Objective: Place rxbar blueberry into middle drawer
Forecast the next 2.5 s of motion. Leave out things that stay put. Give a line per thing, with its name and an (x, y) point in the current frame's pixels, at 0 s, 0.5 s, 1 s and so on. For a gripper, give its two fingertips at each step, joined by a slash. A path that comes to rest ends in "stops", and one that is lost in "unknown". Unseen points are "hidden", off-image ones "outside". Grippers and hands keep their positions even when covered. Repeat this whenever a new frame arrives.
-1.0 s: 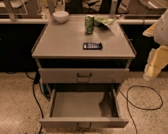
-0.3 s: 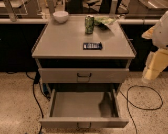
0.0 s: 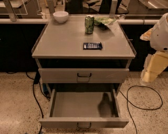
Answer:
robot gripper with yellow fingers: (141, 38)/(145, 83) (140, 39)/(144, 85) (139, 40)/(143, 86) (138, 41)/(141, 88) (137, 43)/(140, 90) (136, 44)/(139, 92)

